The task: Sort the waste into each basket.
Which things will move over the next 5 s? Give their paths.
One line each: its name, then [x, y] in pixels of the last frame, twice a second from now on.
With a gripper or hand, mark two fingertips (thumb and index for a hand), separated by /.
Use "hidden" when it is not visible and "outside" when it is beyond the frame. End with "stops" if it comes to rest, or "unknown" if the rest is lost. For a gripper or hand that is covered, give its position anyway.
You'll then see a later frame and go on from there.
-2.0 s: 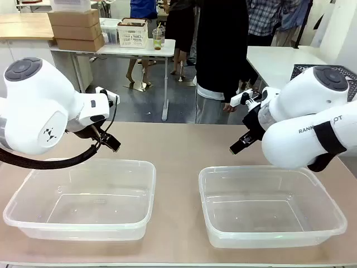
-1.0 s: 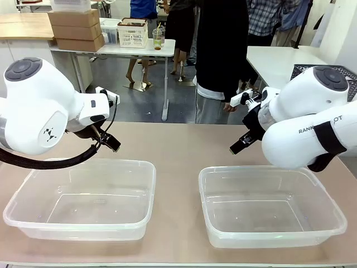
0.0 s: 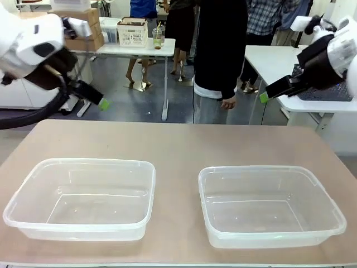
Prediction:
dark gray perforated basket: [326, 84] [326, 84] [327, 80] [307, 116] [297, 137] stops
crushed black can: hidden [310, 75] [311, 71] [305, 103] [303, 122] [305, 124] hidden hidden hidden hidden hidden
crushed red can: hidden [319, 87] [311, 82] [288, 108] [276, 124] [278, 128] hidden hidden hidden hidden hidden
hand on the left: outside [186, 103]/[182, 107] [176, 112]/[173, 117] [173, 115]/[171, 121] outside [276, 106]/[272, 113] outside outside outside [296, 140]/[292, 146] outside
hand on the right: [222, 106]/[226, 109] [301, 68]/[290, 76] [304, 66]/[306, 65] [305, 95]/[314, 95] [313, 106]/[321, 112] [310, 114]/[317, 121] outside outside outside outside outside
robot's left gripper: [105, 108]/[84, 98] [40, 87]/[29, 107] [46, 91]/[33, 110] [42, 91]/[29, 109] [19, 120]/outside outside [24, 164]/outside [26, 176]/outside [37, 174]/[7, 171] [44, 184]/[13, 183] [39, 189]/[20, 187]
robot's right gripper: [288, 96]/[264, 99] [348, 102]/[344, 74] [343, 104]/[336, 77] [346, 104]/[339, 78] [239, 109]/[224, 82] [168, 183]/[135, 178] [155, 200]/[116, 198] [162, 205]/[126, 201] [170, 201]/[136, 196] [168, 194]/[136, 188] [156, 199]/[147, 197]

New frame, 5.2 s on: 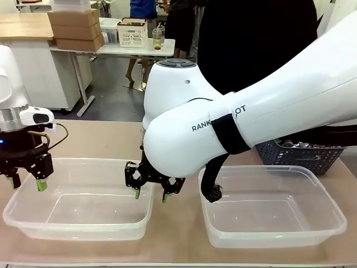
clear plastic bin: [83, 198] [83, 198] [82, 198] [89, 187] [99, 173] [145, 158] [178, 152] stops
crushed black can: hidden hidden hidden hidden [287, 130] [282, 132] hidden hidden hidden hidden [229, 84]
hand on the left: outside [297, 141]/[289, 147] [291, 135]/[285, 141] [287, 132]/[283, 139] [283, 129]/[282, 139] outside outside outside [257, 92]/[255, 102] [258, 89]/[258, 100] [227, 79]/[223, 91]
hand on the right: outside outside outside outside [285, 111]/[295, 117] [287, 114]/[294, 119] [289, 116]/[294, 121] [290, 116]/[295, 120] [290, 116]/[296, 118] [290, 93]/[295, 97] outside
robot's left gripper: [32, 192]/[28, 192] [35, 191]/[25, 190] [33, 187]/[31, 187] [43, 161]/[41, 161] [45, 165]/[43, 165] [89, 146]/[88, 146] [126, 138]/[125, 139] [122, 138]/[120, 138] stops
robot's right gripper: [164, 202]/[138, 197] [157, 204]/[148, 202] [153, 204]/[151, 203] [174, 182]/[171, 182] [174, 183]/[171, 183] [219, 156]/[217, 155] [255, 158]/[252, 157] [252, 156]/[250, 156] stops

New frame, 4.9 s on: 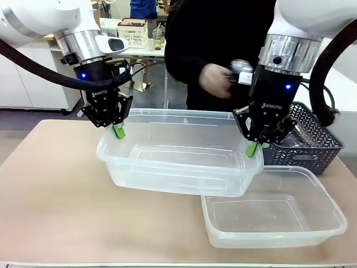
clear plastic bin: [180, 152] [180, 152] [180, 152] [180, 152] [180, 152] [180, 152] [180, 152] [178, 143] [176, 134] [174, 127] [175, 126]
crushed black can: [237, 71] [196, 137] [192, 152] [197, 154] [199, 152] [199, 152] [207, 151] [203, 143] [198, 134] [194, 127] [194, 126]
crushed red can: hidden hidden hidden [180, 147] [170, 169] [171, 169] [167, 169] [166, 159] [165, 150] [164, 142] [166, 141]
crushed red can: hidden hidden hidden hidden hidden [189, 118] [198, 147] [195, 139] [193, 131] [190, 124] [188, 123]
hand on the left: [232, 73]/[231, 85] [206, 103]/[192, 112] [202, 108]/[186, 114] [204, 106]/[189, 111] [248, 76]/[251, 99] [196, 107]/[172, 126] [201, 92]/[197, 101] [181, 92]/[182, 107] [160, 91]/[166, 113] [143, 91]/[154, 118] [143, 92]/[155, 121]
hand on the right: outside outside outside outside outside outside [292, 95]/[296, 101] [267, 94]/[265, 108] [242, 93]/[234, 115] [222, 92]/[208, 120] [220, 95]/[205, 121]
robot's left gripper: [122, 138]/[120, 139] [122, 138]/[120, 139] [122, 138]/[120, 139] [122, 138]/[120, 139] [122, 138]/[120, 139] [122, 138]/[120, 139] [122, 138]/[120, 139] [122, 138]/[120, 139] [122, 138]/[120, 139] [127, 117]/[126, 117] [127, 119]/[125, 120]
robot's right gripper: [252, 156]/[250, 156] [252, 156]/[250, 156] [252, 156]/[250, 156] [252, 156]/[250, 156] [252, 156]/[250, 156] [252, 156]/[250, 156] [252, 156]/[250, 156] [252, 156]/[250, 156] [252, 156]/[249, 155] [230, 129]/[228, 129] [229, 128]/[227, 128]

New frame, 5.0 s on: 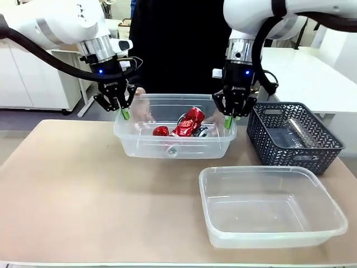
clear plastic bin: [175, 126] [174, 125] [178, 124] [180, 122] [180, 122] [178, 123] [173, 121] [139, 111] [94, 116] [50, 136] [50, 136]
crushed black can: [194, 126] [193, 125] [195, 124] [197, 122] [195, 122] [194, 123] [190, 121] [154, 110] [101, 121] [51, 147] [51, 147]
crushed red can: [166, 141] [165, 140] [169, 139] [171, 137] [171, 137] [170, 137] [166, 135] [134, 120] [93, 120] [57, 133] [57, 133]
crushed red can: [188, 123] [187, 122] [190, 120] [191, 119] [190, 119] [188, 120] [184, 118] [145, 111] [95, 121] [54, 143] [54, 143]
hand on the left: [143, 92]/[155, 121] [142, 91]/[154, 120] [145, 90]/[156, 119] [146, 90]/[157, 117] [145, 90]/[156, 117] [143, 92]/[155, 118] [137, 94]/[152, 118] [110, 86]/[120, 103] [81, 87]/[86, 102] [60, 96]/[59, 113] outside
hand on the right: [220, 95]/[205, 121] [219, 94]/[204, 120] [220, 93]/[207, 119] [221, 92]/[208, 118] [219, 93]/[206, 118] [217, 93]/[205, 118] [211, 93]/[201, 117] [178, 91]/[172, 125] [185, 100]/[181, 128] [229, 118]/[226, 125] outside
robot's left gripper: [127, 119]/[125, 120] [126, 119]/[125, 119] [137, 114]/[116, 117] [136, 100]/[114, 104] [137, 95]/[111, 100] [137, 96]/[111, 101] [124, 58]/[106, 74] [84, 41]/[76, 70] [207, 107]/[176, 132] [246, 165]/[206, 182] [230, 198]/[194, 197]
robot's right gripper: [229, 128]/[227, 128] [229, 128]/[227, 128] [238, 117]/[228, 116] [244, 98]/[222, 90] [244, 100]/[219, 89] [244, 99]/[219, 89] [294, 61]/[285, 23] [356, 63]/outside outside/[342, 124] outside/[338, 188] [352, 221]/[313, 210]

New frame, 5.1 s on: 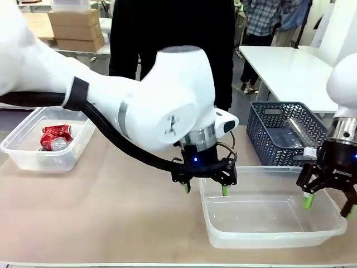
clear plastic bin: [271, 207] [271, 207] [271, 207] [271, 207] [273, 206] [270, 198] [218, 171] [196, 162] stops
dark gray perforated basket: [293, 138] [293, 138] [293, 138] [291, 137] [286, 135] [286, 135] [290, 139] stops
small clear plastic bottle: [290, 143] [290, 143] [290, 143] [288, 138] [271, 129] [273, 139] hidden hidden hidden hidden [200, 116]
large clear plastic bottle: [301, 136] [301, 136] [301, 136] [299, 135] [293, 133] [293, 135] [300, 141] stops
hand on the left: outside outside [290, 136]/[291, 146] [291, 140]/[285, 145] [284, 122]/[278, 126] [280, 137]/[273, 140] outside [261, 105]/[259, 113] [248, 105]/[244, 112] [228, 106]/[218, 110] [207, 106]/[192, 107]
hand on the right: outside [244, 86]/[241, 92] [286, 117]/[296, 127] [278, 116]/[301, 131] [288, 124]/[299, 133] [281, 124]/[299, 135] [292, 128]/[302, 137] [295, 122]/[302, 127] outside outside outside
robot's left gripper: [226, 196]/[192, 193] [224, 199]/[191, 195] [224, 205]/[199, 203] [216, 205]/[203, 204] [207, 206]/[205, 206] [198, 194]/[196, 194] [135, 166]/[133, 166] [123, 158]/[120, 159] stops
robot's right gripper: [347, 221]/[308, 210] [340, 211]/[302, 201] [328, 206]/[299, 202] [329, 214]/[311, 212] [326, 213]/[321, 213] [337, 209]/[335, 209] [282, 172]/[280, 172] [265, 163]/[263, 163] [268, 165]/[266, 165] stops

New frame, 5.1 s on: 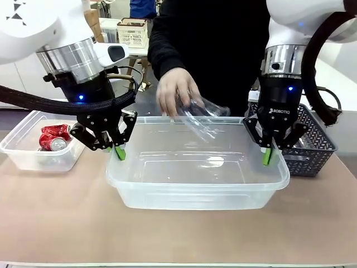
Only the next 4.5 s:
clear plastic bin: [198, 163] [198, 163] [198, 163] [198, 163] [198, 163] [198, 163] [198, 163] [198, 163] [198, 163] [188, 143]
small clear plastic bottle: [200, 116] [219, 164] [200, 166] [147, 164] [145, 166] [144, 167] [144, 167] [143, 167] [143, 167] [143, 147]
blue-capped bottle with pink label: hidden [255, 89] [194, 74] [201, 165] [191, 170] [187, 175] [194, 177] [202, 177] [204, 177] [196, 161]
large clear plastic bottle: [300, 141] [300, 141] [300, 141] [306, 124] [228, 104] [190, 110] [207, 146] [207, 153] [206, 155] [197, 138]
hand on the left: [202, 106]/[187, 107] [213, 67]/[211, 82] [206, 70]/[189, 93] [204, 108]/[192, 114] [198, 93]/[181, 100] [205, 87]/[189, 96] [212, 93]/[207, 105] [145, 90]/[154, 105] [131, 88]/[151, 112] [131, 90]/[154, 117]
hand on the right: outside [251, 80]/[257, 88] [296, 121]/[302, 125] [298, 116]/[308, 118] [259, 93]/[262, 104] [239, 81]/[237, 94] [239, 84]/[236, 91] [205, 88]/[204, 93] [221, 90]/[213, 111] [229, 91]/[220, 116]
robot's left gripper: [123, 158]/[121, 159] [123, 158]/[121, 159] [123, 158]/[121, 159] [123, 159]/[121, 159] [123, 159]/[121, 159] [123, 159]/[121, 159] [123, 159]/[121, 159] [123, 159]/[121, 159] [123, 159]/[121, 159] [124, 146]/[121, 146]
robot's right gripper: [268, 165]/[266, 165] [268, 165]/[266, 165] [268, 165]/[266, 165] [268, 165]/[266, 165] [268, 165]/[266, 165] [268, 165]/[266, 165] [268, 166]/[266, 165] [268, 166]/[266, 165] [268, 166]/[266, 165] [255, 149]/[253, 149]

